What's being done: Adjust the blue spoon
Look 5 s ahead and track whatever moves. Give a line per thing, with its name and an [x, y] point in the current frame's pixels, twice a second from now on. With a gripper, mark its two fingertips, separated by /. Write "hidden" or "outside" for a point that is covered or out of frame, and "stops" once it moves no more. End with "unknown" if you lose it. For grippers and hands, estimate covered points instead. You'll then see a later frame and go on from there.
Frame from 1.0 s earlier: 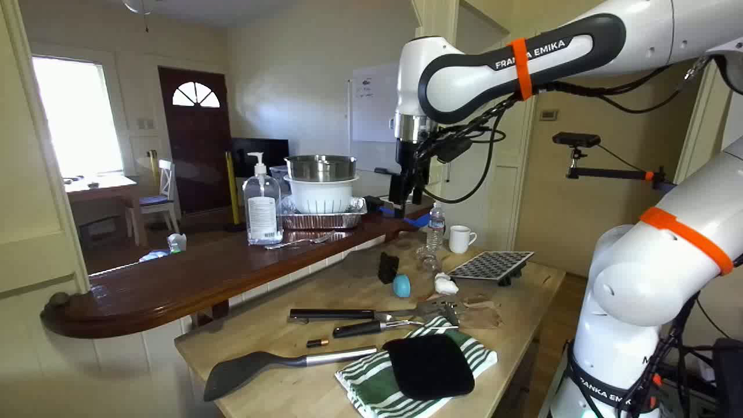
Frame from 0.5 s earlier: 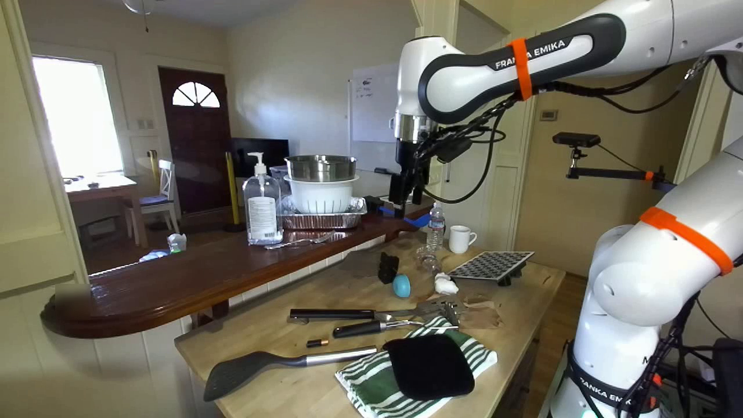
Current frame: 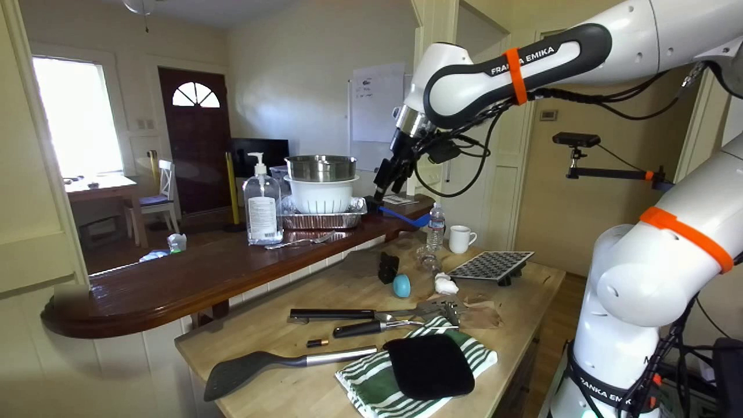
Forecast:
blue measuring spoon: [402, 286] [402, 286] [402, 286] [402, 286] [402, 286] [402, 286] [402, 286] [402, 283] [394, 279] [358, 290] [347, 291]
black block: [388, 268] [388, 268] [388, 268] [388, 268] [388, 268] [388, 268] [388, 268] [387, 268] [379, 267] [371, 274] [368, 281]
gripper: [394, 193]/[378, 201] [401, 221]/[392, 223] [402, 228]/[396, 229] [404, 226]/[394, 221] [401, 233]/[391, 229] [392, 241]/[389, 240] [394, 248]/[393, 248] [388, 253]/[387, 253] [375, 254]/[375, 254] [371, 261]/[371, 261] [375, 269]/[375, 269]

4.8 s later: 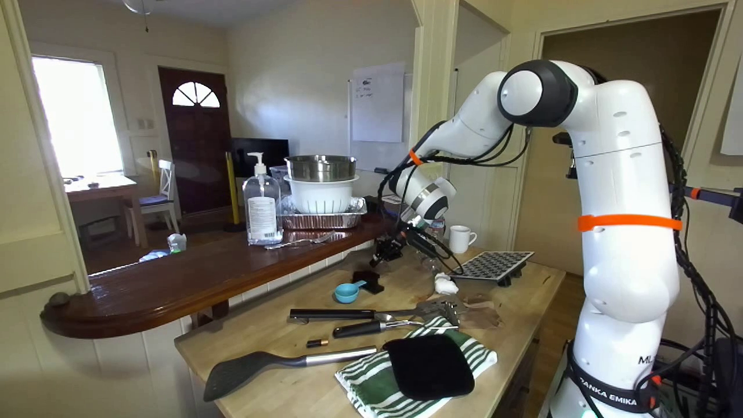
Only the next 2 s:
gripper: [372, 267]/[371, 267] [391, 274]/[387, 273] [411, 263]/[395, 266] [404, 217]/[387, 226] [402, 208]/[385, 215]

